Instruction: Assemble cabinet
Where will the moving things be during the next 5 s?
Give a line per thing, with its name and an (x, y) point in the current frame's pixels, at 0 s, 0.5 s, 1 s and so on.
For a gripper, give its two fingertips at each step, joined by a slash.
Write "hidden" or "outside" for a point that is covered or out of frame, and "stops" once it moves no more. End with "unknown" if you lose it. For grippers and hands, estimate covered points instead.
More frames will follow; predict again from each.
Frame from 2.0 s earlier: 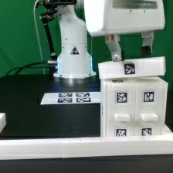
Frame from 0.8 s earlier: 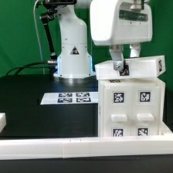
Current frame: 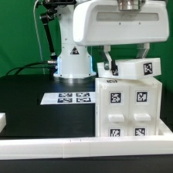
white cabinet top block: (129, 69) (129, 69) (130, 70) (131, 69) (134, 68) (134, 69) (133, 70) stops
white cabinet body with doors: (128, 111) (131, 111) (134, 111) stops
gripper: (113, 70)/(135, 67) (118, 69)/(147, 68) (119, 69)/(147, 69) (121, 69)/(146, 69) (129, 67)/(142, 69) (134, 68)/(136, 70) (138, 67)/(131, 71) (140, 67)/(131, 72) (149, 55)/(143, 58) (146, 54)/(151, 54) (138, 55)/(164, 50)

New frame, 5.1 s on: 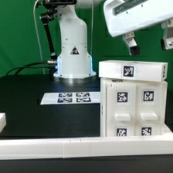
white cabinet top block: (133, 71) (133, 71) (133, 71) (133, 71) (133, 71) (133, 71) (133, 71) (133, 71) (133, 72) (137, 71) (131, 72)
gripper: (138, 55)/(166, 50) (131, 56)/(170, 48) (128, 56)/(170, 50) (126, 56)/(164, 50) (127, 59)/(150, 54) (128, 63)/(143, 58) (122, 73)/(137, 66) (121, 71)/(134, 67) (117, 71)/(139, 67) (119, 69)/(148, 68) (120, 69)/(148, 69)

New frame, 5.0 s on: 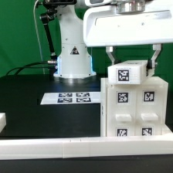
gripper: (120, 69)/(148, 69) (122, 69)/(148, 69) (127, 69)/(144, 70) (135, 69)/(139, 71) (139, 69)/(134, 72) (143, 66)/(137, 69) (147, 55)/(144, 56) (139, 57)/(156, 55) (130, 57)/(166, 53) (124, 57)/(167, 53) (120, 59)/(159, 55)

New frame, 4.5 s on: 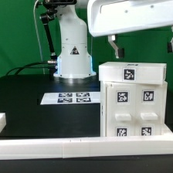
gripper: (124, 57)/(167, 53) (120, 59)/(159, 55) (124, 60)/(153, 56) (128, 65)/(145, 60) (125, 74)/(142, 68) (124, 73)/(137, 69) (119, 72)/(141, 70) (117, 71)/(146, 71) (119, 70)/(147, 71) (122, 69)/(144, 72) (126, 69)/(139, 72)

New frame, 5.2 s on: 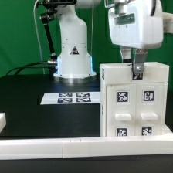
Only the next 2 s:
gripper: (128, 68)/(137, 72) (131, 68)/(133, 73) (134, 65)/(138, 70) (140, 53)/(146, 55) (140, 54)/(146, 57)

